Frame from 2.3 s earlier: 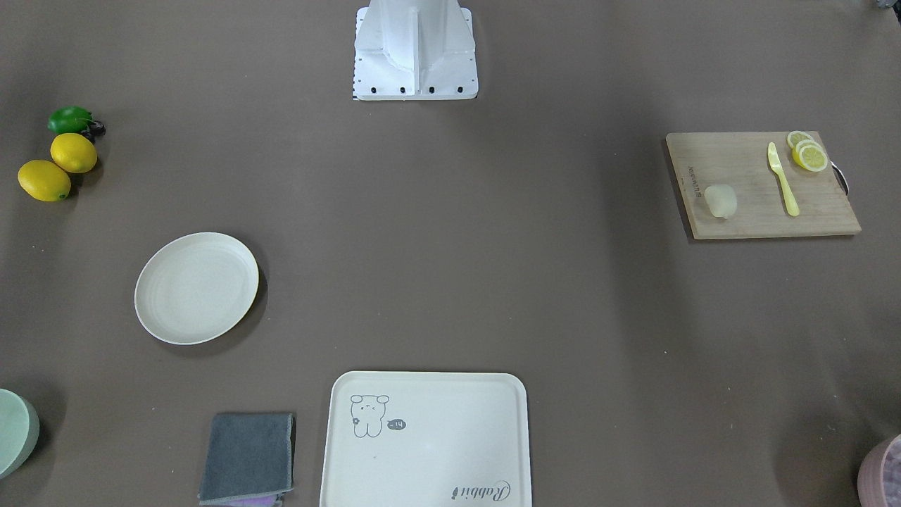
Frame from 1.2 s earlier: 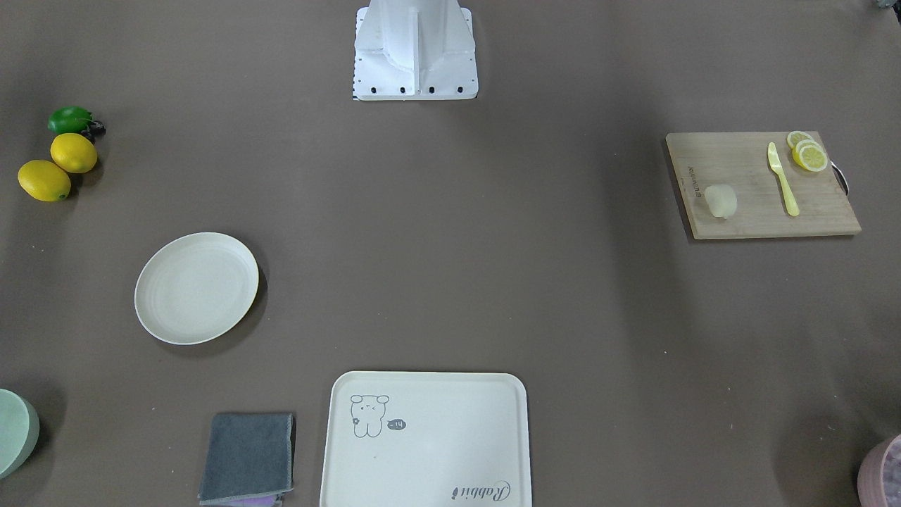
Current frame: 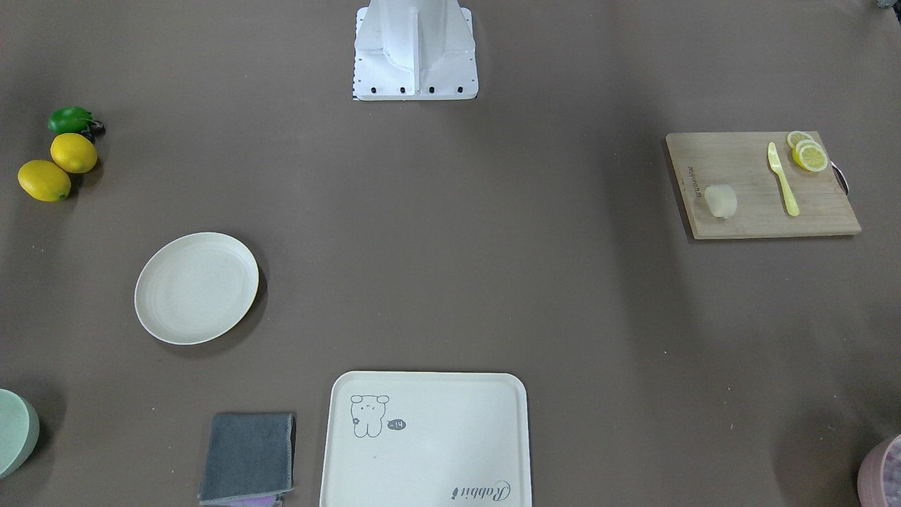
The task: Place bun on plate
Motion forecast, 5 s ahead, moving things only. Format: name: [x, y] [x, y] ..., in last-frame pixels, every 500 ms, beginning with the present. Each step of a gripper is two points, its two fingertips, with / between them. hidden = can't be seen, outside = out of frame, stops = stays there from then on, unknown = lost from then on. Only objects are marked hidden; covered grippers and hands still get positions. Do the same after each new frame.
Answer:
round cream plate: [197, 287] [197, 287] [197, 287] [197, 287] [197, 287] [197, 287] [198, 287] [199, 287] [201, 287] [219, 276] [249, 262]
robot's left gripper: outside outside outside outside outside outside/[900, 215] stops
robot's right gripper: outside outside outside outside outside [8, 239]/outside [106, 271]/[55, 276] [176, 275]/[127, 279] [177, 272]/[146, 275] [170, 274]/[166, 274] [191, 270]/[189, 270]

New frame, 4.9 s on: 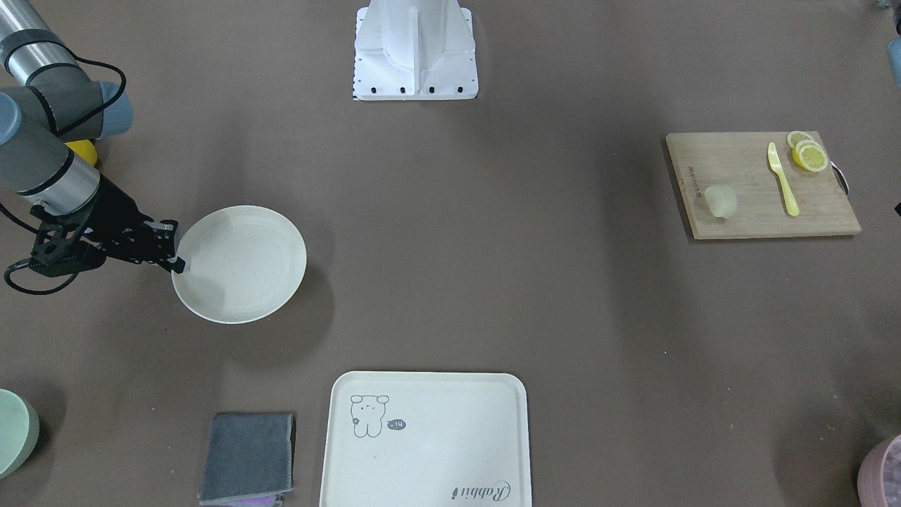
round cream plate: [239, 263] [327, 254] [383, 244] [439, 233] [440, 236] [439, 241] stops
robot's left gripper: outside/[898, 217] outside/[898, 215] outside/[891, 216] [830, 226]/[784, 218] [769, 191]/[727, 186] [763, 185]/[722, 180] [754, 188]/[711, 184] [751, 195]/[709, 192] [731, 200]/[708, 198] [727, 200]/[709, 199] [725, 199]/[722, 198]
robot's right gripper: [183, 270]/[181, 270] [286, 257]/[283, 257] [375, 234]/[373, 234] [391, 237]/[389, 237] [391, 238]/[387, 239] [407, 234]/[371, 237] [398, 224]/[349, 229] [384, 229]/[335, 233] [372, 235]/[323, 238] [366, 237]/[317, 239] [361, 240]/[311, 242]

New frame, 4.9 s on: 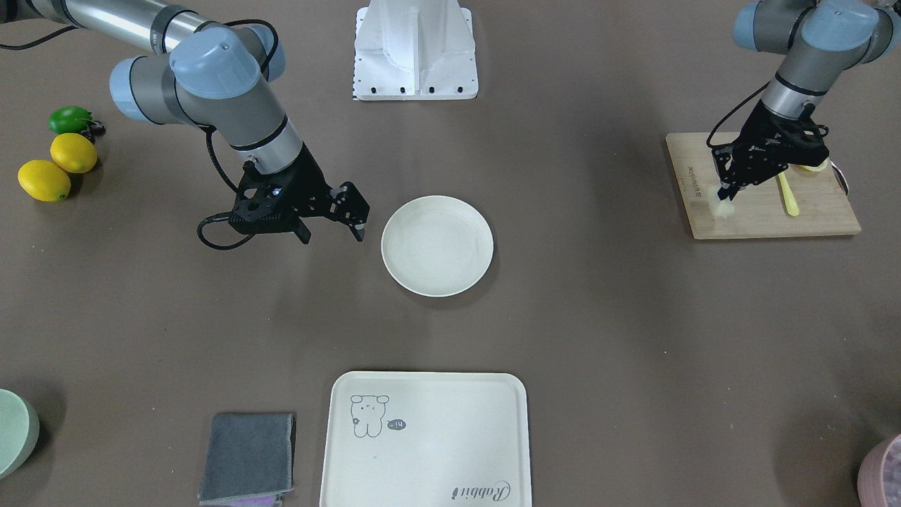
small pale bun: [719, 201] [681, 216] [607, 232] [542, 235] [478, 239] [433, 241] [426, 240] [420, 240] stops
robot's left gripper: [724, 199]/[721, 198] [695, 220]/[691, 219] [555, 221]/[551, 221] [461, 215]/[458, 215] [441, 233]/[438, 233] [452, 234]/[426, 233] [467, 225]/[418, 221] [525, 250]/[472, 247] [625, 292]/[568, 292] [823, 304]/[757, 307] outside
robot's right gripper: [362, 240]/[312, 242] [323, 242]/[272, 241] [215, 248]/[159, 246] [96, 237]/[37, 239] [78, 234]/[18, 237] [80, 236]/[20, 239] [81, 236]/[20, 239] [65, 233]/[5, 236] outside outside outside

